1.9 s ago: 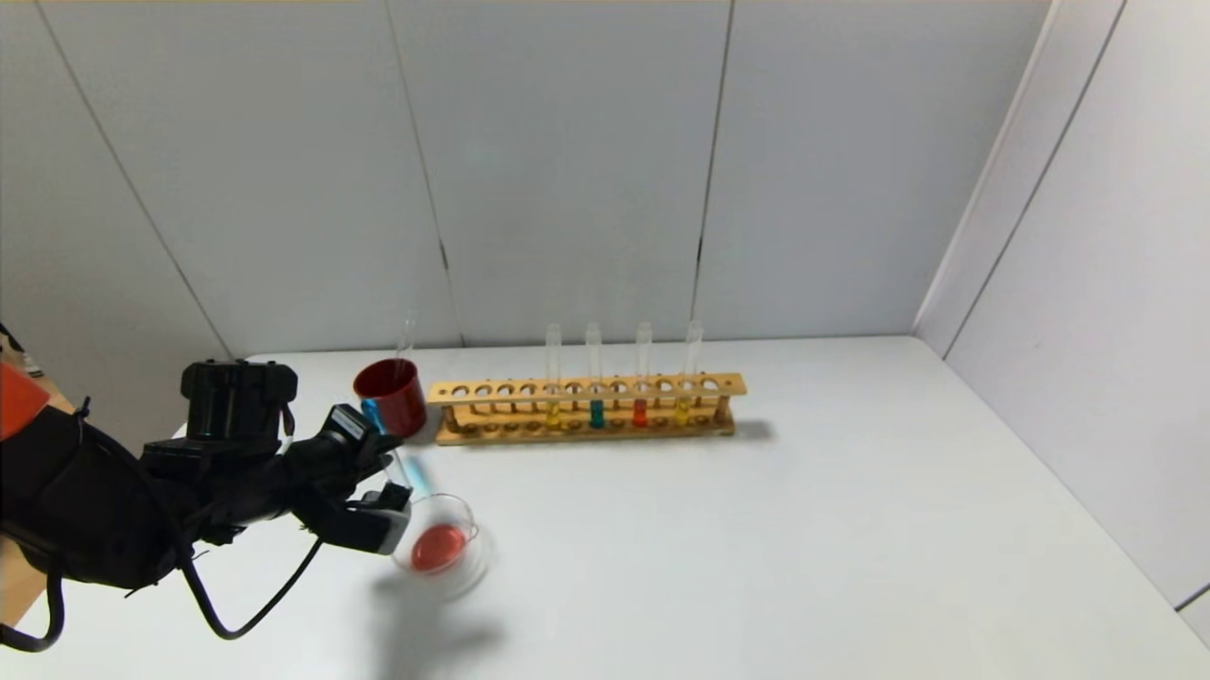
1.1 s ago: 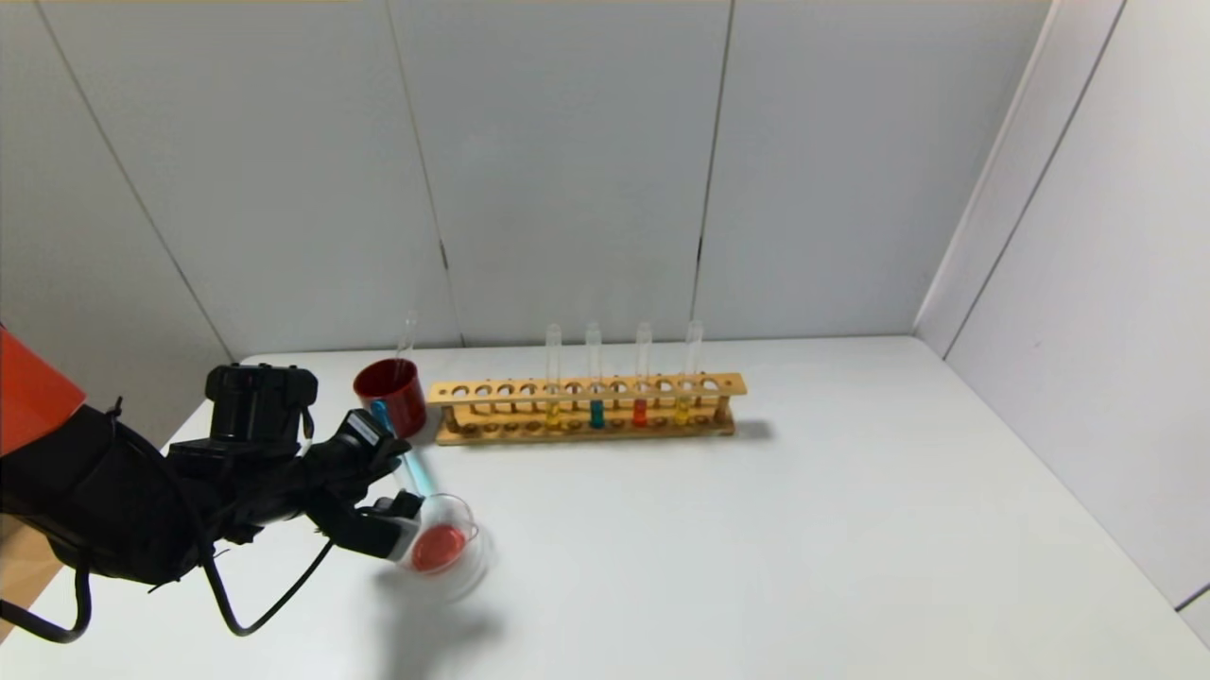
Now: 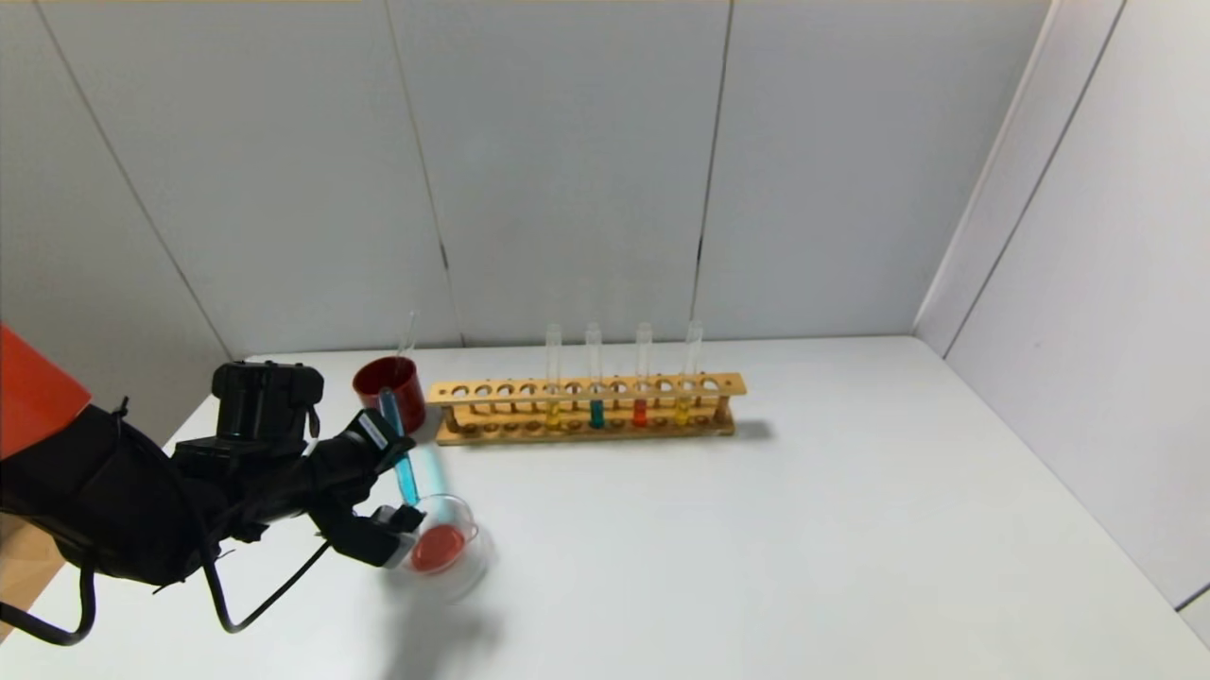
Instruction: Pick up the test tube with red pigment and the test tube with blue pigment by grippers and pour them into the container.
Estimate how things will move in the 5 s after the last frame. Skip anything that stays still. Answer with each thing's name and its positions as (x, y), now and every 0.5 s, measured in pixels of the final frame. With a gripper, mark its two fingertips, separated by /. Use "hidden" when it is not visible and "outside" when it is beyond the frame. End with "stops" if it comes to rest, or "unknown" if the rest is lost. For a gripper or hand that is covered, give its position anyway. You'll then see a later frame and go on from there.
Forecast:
test tube with blue pigment: (403, 453) (406, 446) (411, 439) (417, 428) (415, 421) (410, 415) (398, 400) (372, 337) (342, 266) (305, 253) (334, 289)
robot's left gripper: (407, 442)/(399, 451) (412, 438)/(404, 447) (414, 436)/(406, 444) (426, 425)/(417, 432) (424, 419)/(415, 425) (419, 414)/(410, 420) (392, 381)/(387, 392) (368, 279)/(373, 292) (362, 241)/(375, 248) (291, 229)/(305, 232) (327, 270)/(339, 271)

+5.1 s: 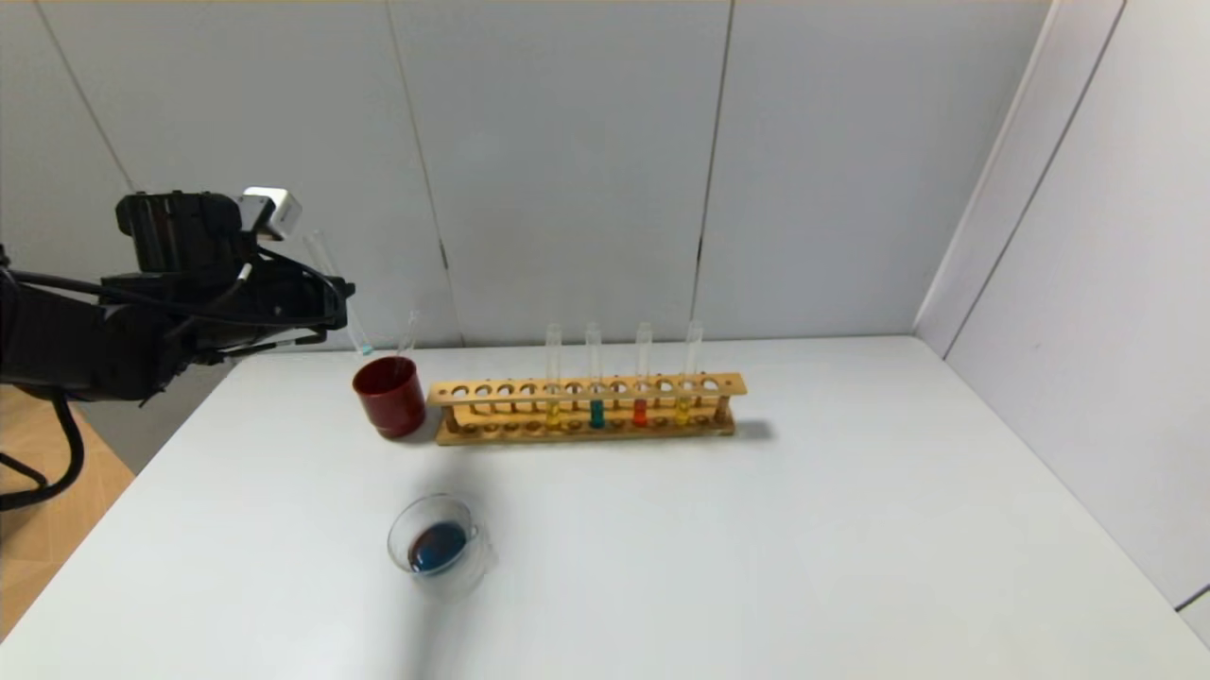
test tube with blue pigment: (340, 295) (360, 334) (372, 353) (375, 363) stops
robot's left gripper: (332, 276)/(344, 277) (352, 322)/(363, 323) (371, 334)/(381, 335) (369, 329)/(391, 332) (341, 315)/(407, 322) (298, 249)/(380, 258) (32, 193)/(178, 207) outside outside outside outside

